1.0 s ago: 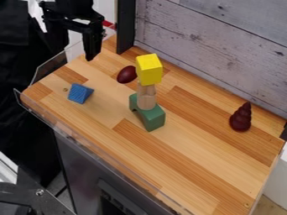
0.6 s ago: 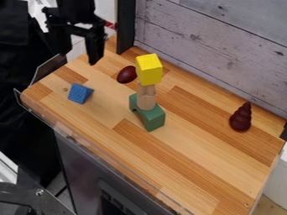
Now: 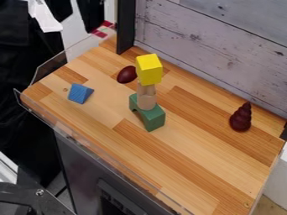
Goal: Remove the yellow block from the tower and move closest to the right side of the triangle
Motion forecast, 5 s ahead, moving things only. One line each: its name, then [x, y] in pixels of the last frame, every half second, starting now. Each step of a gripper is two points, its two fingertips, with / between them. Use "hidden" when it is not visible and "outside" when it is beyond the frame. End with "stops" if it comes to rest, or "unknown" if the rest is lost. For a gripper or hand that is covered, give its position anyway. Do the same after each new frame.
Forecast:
yellow cube block: [149, 70] [149, 70] [149, 70] [149, 70] [149, 70] [149, 70] [145, 64] [141, 57] [119, 41] [104, 48] [89, 68]
black robot gripper: [63, 19]/[94, 30] [77, 17]/[107, 32] [95, 27]/[123, 48] [111, 41]/[137, 61] [122, 50]/[147, 70] [128, 55]/[153, 75] [129, 54]/[152, 71] [128, 52]/[149, 65] [107, 39]/[128, 49] [92, 46]/[113, 56] [77, 67]/[98, 75]

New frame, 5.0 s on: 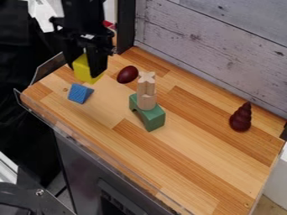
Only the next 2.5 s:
yellow cube block: [89, 68] [78, 76] [82, 88] [86, 100] [90, 112] [94, 112]
black robot gripper: [77, 67]/[98, 75] [65, 76]/[87, 82] [70, 87]/[91, 94] [74, 99]/[94, 106] [78, 111]/[98, 118] [81, 108]/[104, 118]

